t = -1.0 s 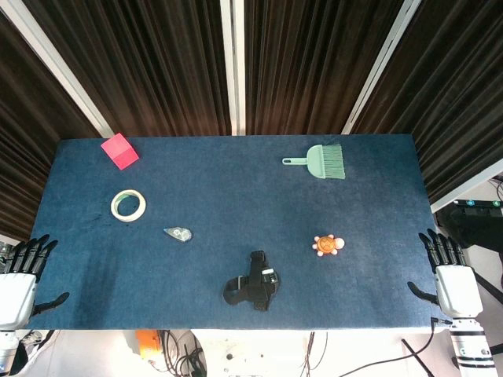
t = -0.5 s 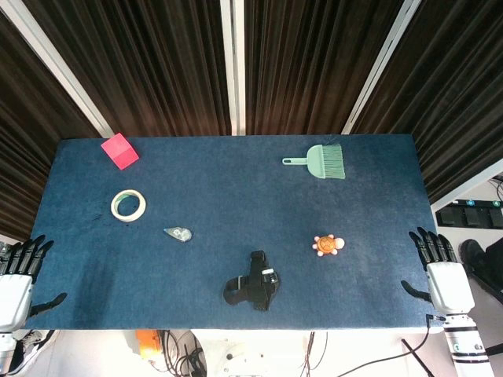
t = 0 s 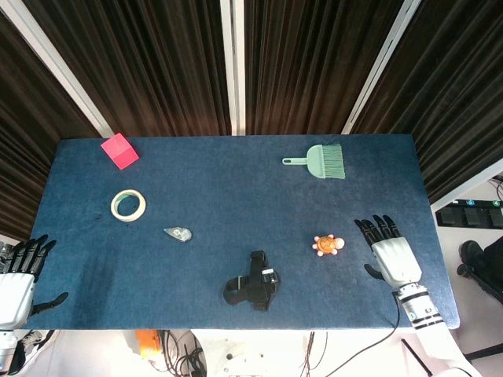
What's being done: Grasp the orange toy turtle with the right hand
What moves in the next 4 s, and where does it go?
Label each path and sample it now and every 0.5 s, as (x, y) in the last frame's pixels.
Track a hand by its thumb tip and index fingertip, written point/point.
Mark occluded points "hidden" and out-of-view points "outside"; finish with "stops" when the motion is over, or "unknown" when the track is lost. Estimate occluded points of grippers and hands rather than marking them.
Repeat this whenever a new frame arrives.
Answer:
right robot hand: (365, 265)/(355, 221) (337, 251)/(325, 222) (332, 251)/(321, 228) (326, 249)/(318, 230) (325, 248)/(318, 231) (328, 249)/(317, 225) (327, 248)/(316, 226) (323, 246)/(317, 229) (325, 247)/(319, 229)

